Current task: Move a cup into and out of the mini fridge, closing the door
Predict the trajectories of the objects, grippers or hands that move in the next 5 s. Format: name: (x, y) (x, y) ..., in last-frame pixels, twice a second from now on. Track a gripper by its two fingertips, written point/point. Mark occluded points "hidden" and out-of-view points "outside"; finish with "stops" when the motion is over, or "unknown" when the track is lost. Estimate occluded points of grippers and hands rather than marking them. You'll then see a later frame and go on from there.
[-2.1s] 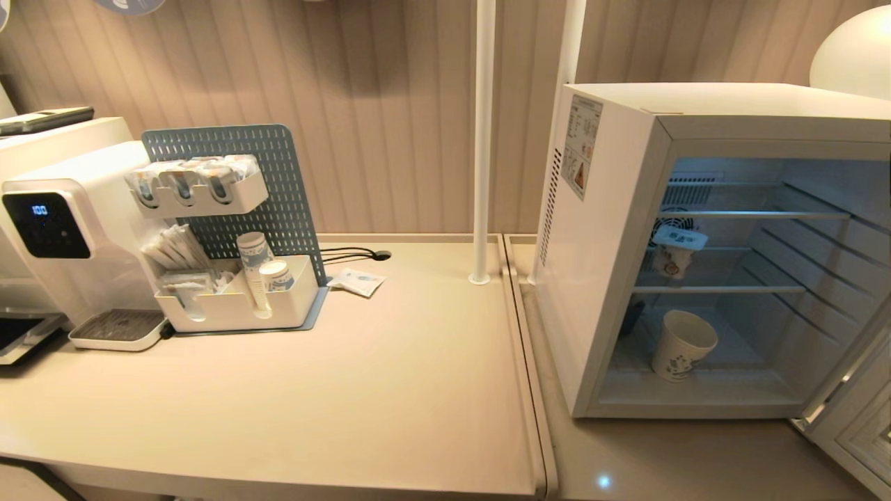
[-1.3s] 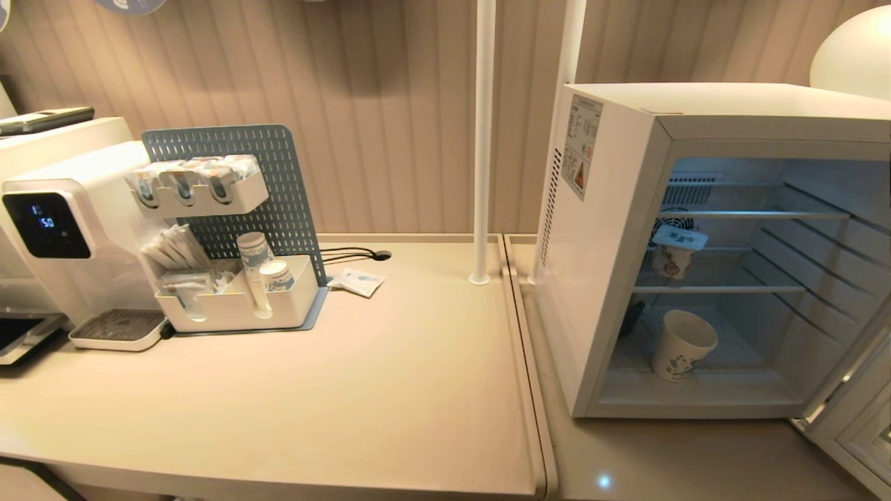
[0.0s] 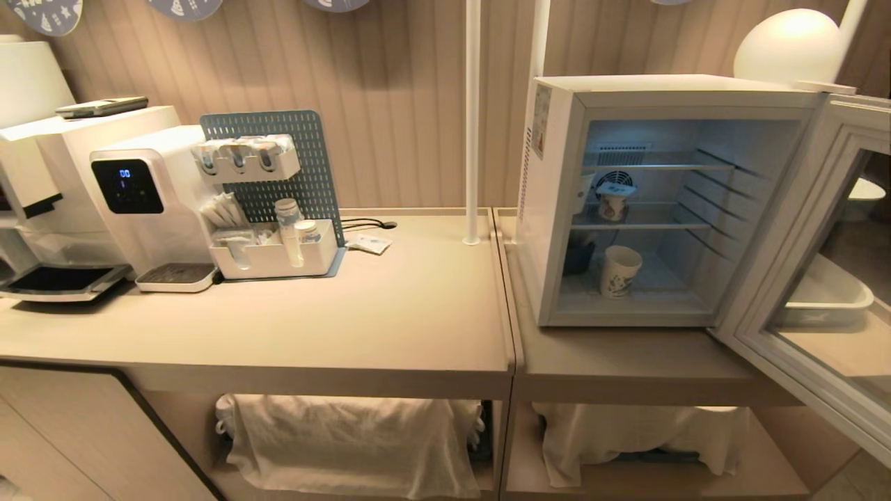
mini fridge glass door: (840, 257) (833, 251) (834, 248) (835, 244) (835, 241) (838, 236) (845, 232) (847, 231) (843, 231) (831, 229) (810, 224)

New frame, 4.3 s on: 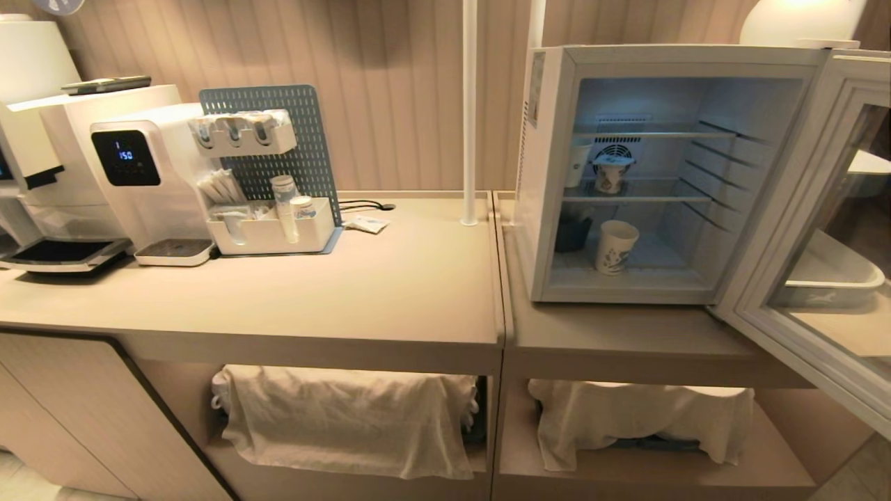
mini fridge glass door: (841, 231) (820, 226) (799, 222) (782, 215) (767, 206) stops

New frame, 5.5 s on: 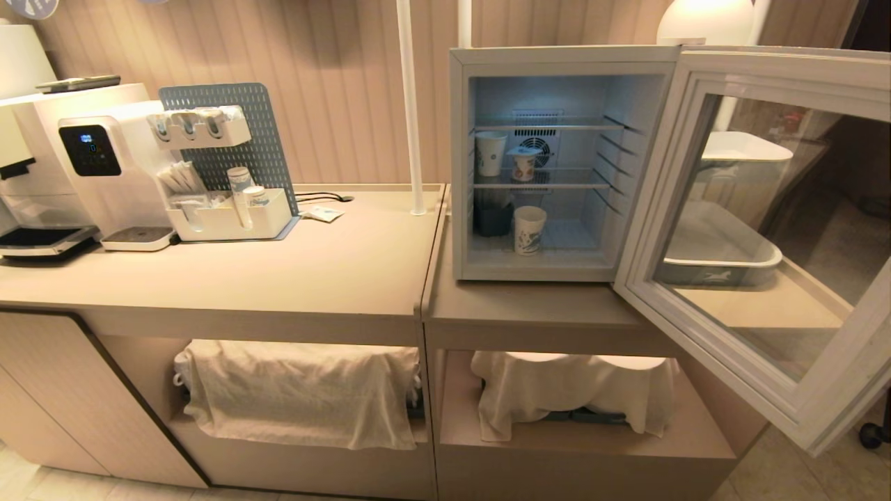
mini fridge glass door: (763, 203) (763, 203) (763, 203) (763, 203) (760, 206) (758, 208) (751, 211) (735, 214) (710, 214) (659, 207) (598, 196)
robot's right gripper: outside outside outside outside outside outside outside outside (816, 117)/(819, 117) (731, 103)/(734, 103) (652, 102)/(654, 102)

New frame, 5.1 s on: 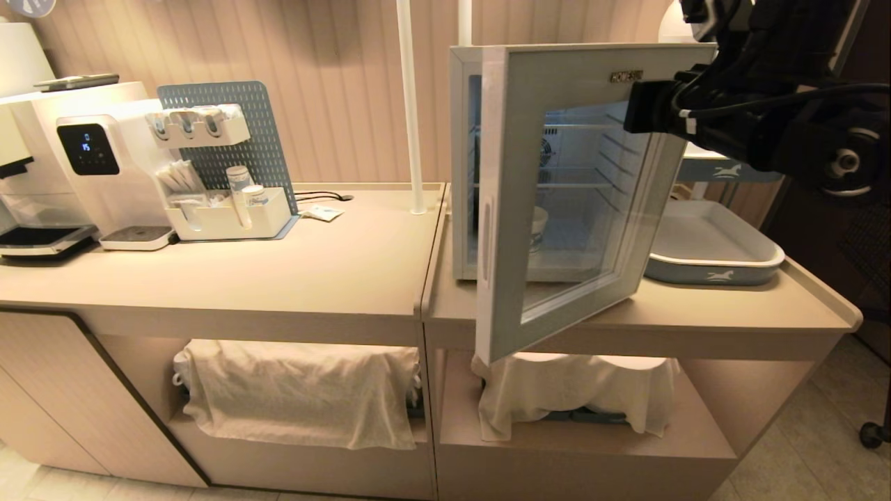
mini fridge glass door: (582, 193) (575, 189) (569, 184) (562, 180) (562, 180) (561, 181) (561, 181) (561, 181) (561, 181) (564, 184) (529, 202)
robot's right gripper: (636, 103)/(638, 103) (597, 130)/(598, 130) (611, 138)/(613, 138) (736, 165)/(739, 165) outside outside outside stops

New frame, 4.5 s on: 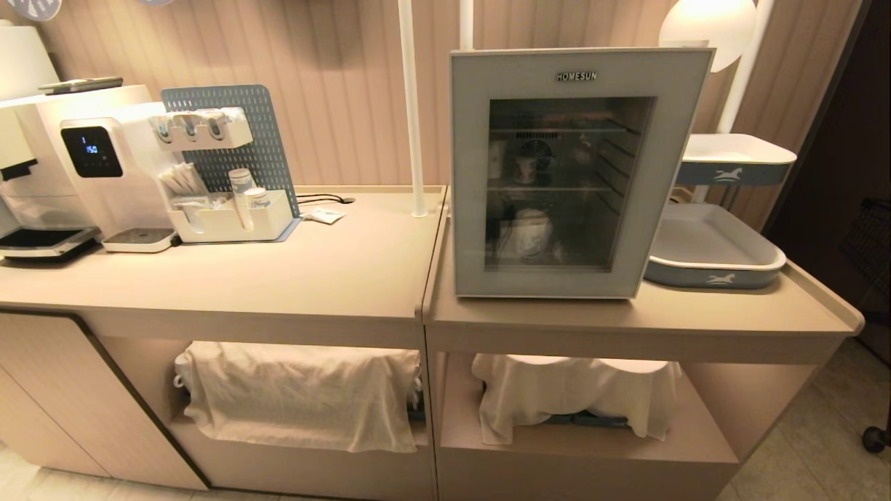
mini fridge glass door: (564, 184) (527, 203) (501, 213) stops
robot's left gripper: outside outside outside outside outside outside outside outside (105, 163)/(107, 161) (207, 192)/(208, 190) (244, 228)/(246, 226)

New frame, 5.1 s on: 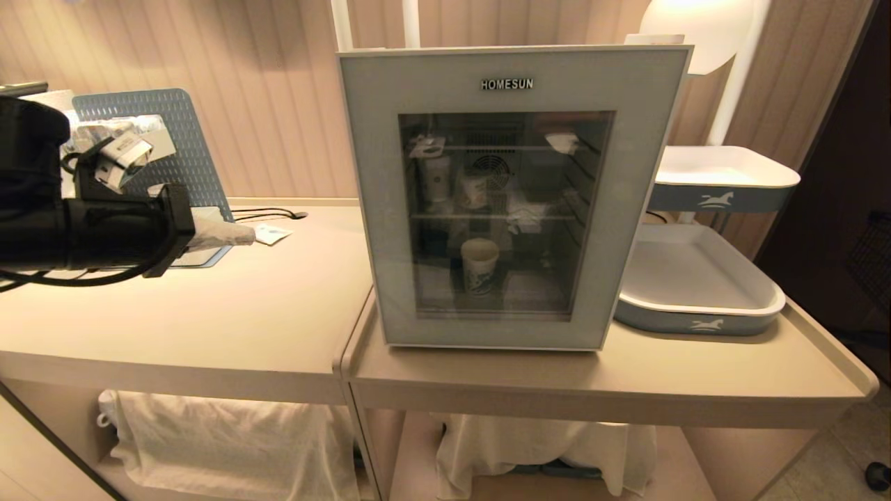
robot's left gripper: (249, 227)/(250, 226) (260, 204)/(261, 203) (274, 189)/(277, 186) (288, 209)/(309, 188) (294, 232)/(323, 199) (312, 227)/(342, 191) (326, 196)/(356, 165) (312, 180)/(346, 165) (313, 197)/(348, 188) (328, 205)/(363, 197) (349, 203)/(384, 196)

